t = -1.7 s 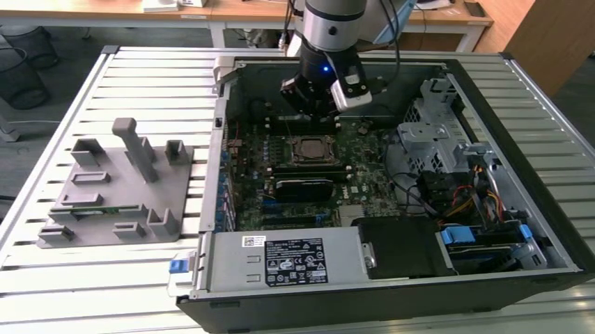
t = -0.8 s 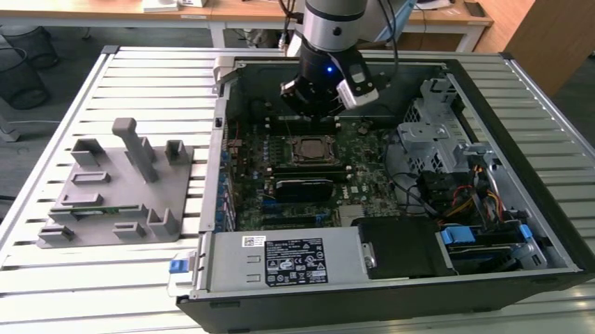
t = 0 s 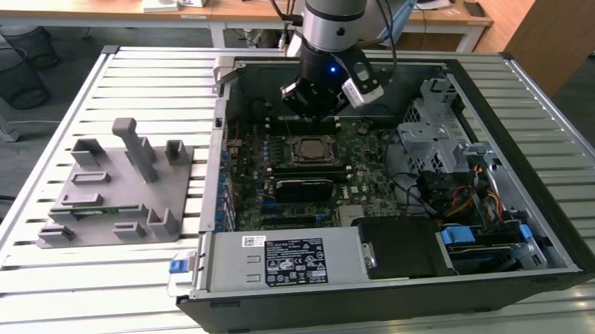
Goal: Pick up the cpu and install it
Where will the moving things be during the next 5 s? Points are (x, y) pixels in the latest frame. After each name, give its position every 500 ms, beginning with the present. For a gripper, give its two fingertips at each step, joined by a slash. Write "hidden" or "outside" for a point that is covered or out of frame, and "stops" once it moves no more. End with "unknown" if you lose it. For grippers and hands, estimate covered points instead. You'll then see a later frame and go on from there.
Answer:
gripper: (313, 135)/(313, 135) (315, 135)/(315, 135) (314, 135)/(313, 135) (310, 135)/(309, 135) (308, 135)/(307, 135) (305, 135)/(304, 135) (302, 135)/(301, 135) (296, 135)/(296, 135) (290, 135)/(290, 135) (286, 134)/(286, 134) (284, 133)/(284, 133)

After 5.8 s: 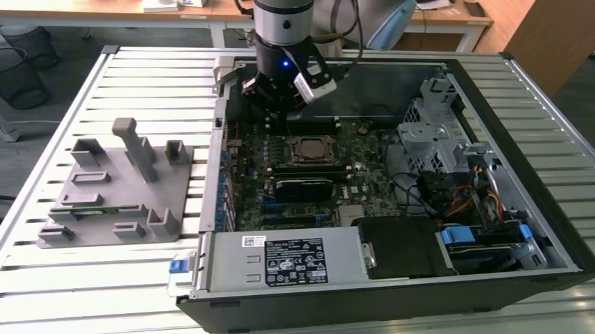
thin metal CPU socket lever: (288, 129) (288, 129) (288, 129) (288, 129) (288, 129) (289, 128) (292, 127) (296, 128) (300, 129) (304, 129) (308, 130)
gripper: (281, 130)/(281, 130) (280, 128)/(280, 128) (278, 126)/(278, 126) (278, 125)/(277, 125) (278, 123)/(277, 123) (280, 122)/(280, 122) (287, 122)/(287, 122) (293, 122)/(293, 122) stops

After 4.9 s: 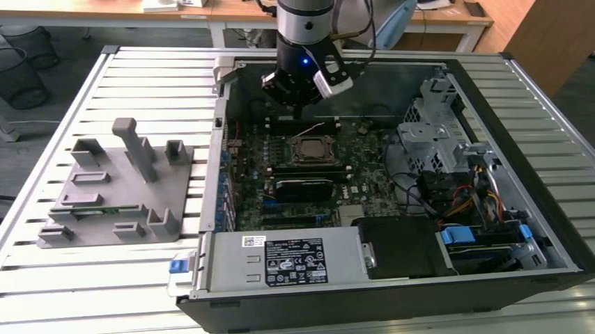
gripper: (296, 122)/(296, 122) (299, 124)/(298, 124) (301, 125)/(300, 125) (302, 127)/(301, 127) (303, 128)/(303, 128) stops

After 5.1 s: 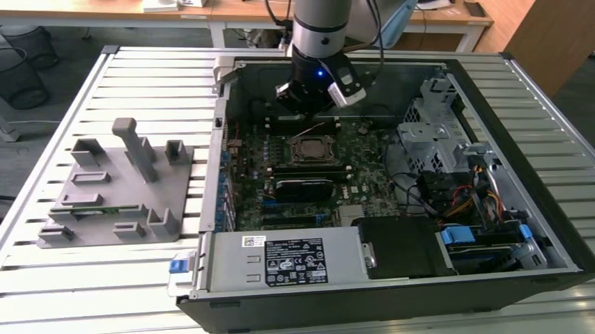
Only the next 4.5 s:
gripper: (306, 129)/(306, 129) (308, 130)/(308, 130) (310, 130)/(309, 130) (310, 131)/(310, 131) (312, 131)/(311, 131) (313, 131)/(313, 131) (314, 132)/(314, 132) (315, 134)/(315, 134) stops

